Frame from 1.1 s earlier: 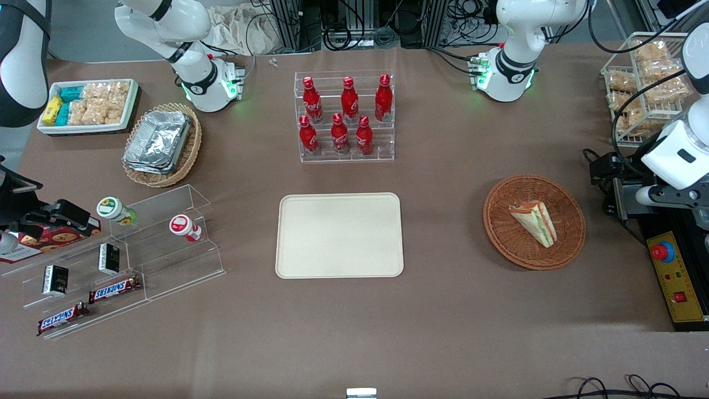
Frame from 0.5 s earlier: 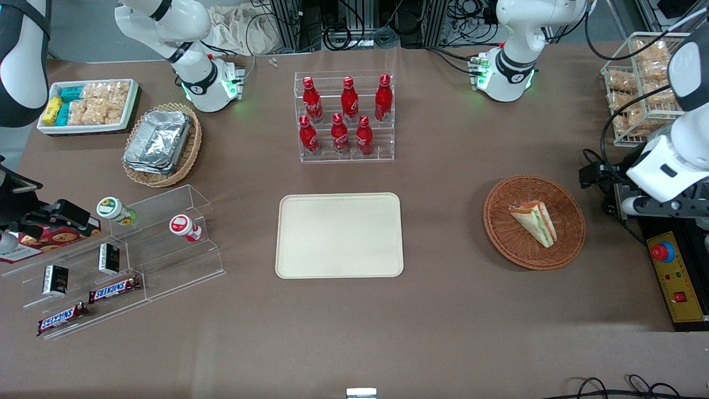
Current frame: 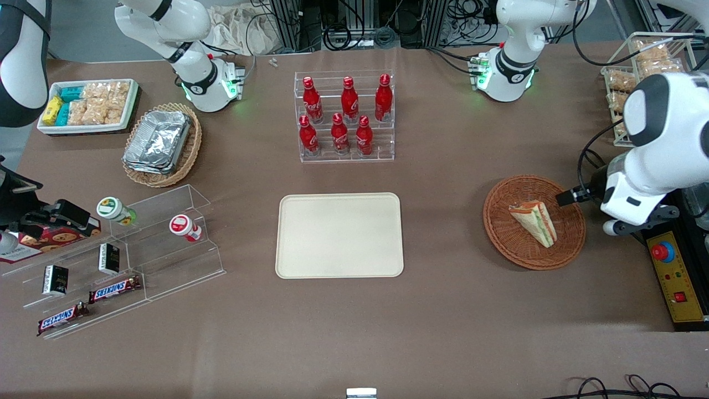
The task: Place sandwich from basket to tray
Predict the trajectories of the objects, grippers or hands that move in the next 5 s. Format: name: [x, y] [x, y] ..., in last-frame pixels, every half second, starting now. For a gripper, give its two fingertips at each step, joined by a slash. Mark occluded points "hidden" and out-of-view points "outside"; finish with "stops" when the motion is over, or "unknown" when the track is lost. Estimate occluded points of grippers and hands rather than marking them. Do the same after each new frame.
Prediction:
wrapped triangular sandwich: [534, 222] [534, 222] [534, 222] [534, 222] [534, 222] [535, 222] [546, 215] [568, 201] [521, 191] [428, 206] [392, 223]
gripper: [561, 203]/[596, 191] [546, 219]/[569, 198] [539, 223]/[557, 200] [536, 225]/[554, 201] [532, 226]/[549, 203] [533, 222]/[541, 212] [543, 218]/[547, 212] [571, 198]/[576, 194] [521, 182]/[528, 179] [430, 197]/[436, 197] [378, 215]/[383, 215]

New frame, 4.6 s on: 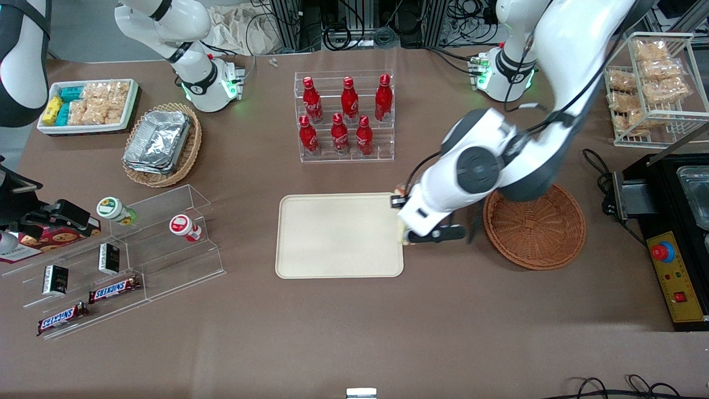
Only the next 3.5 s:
wrapped triangular sandwich: [405, 216] [387, 226] [385, 234] stops
gripper: [405, 208]/[411, 208] [378, 218]/[383, 218] [388, 230]/[393, 229] [386, 233]/[393, 233] [378, 236]/[404, 233] [392, 238]/[424, 231] [444, 222]/[482, 215] [504, 200]/[546, 199]

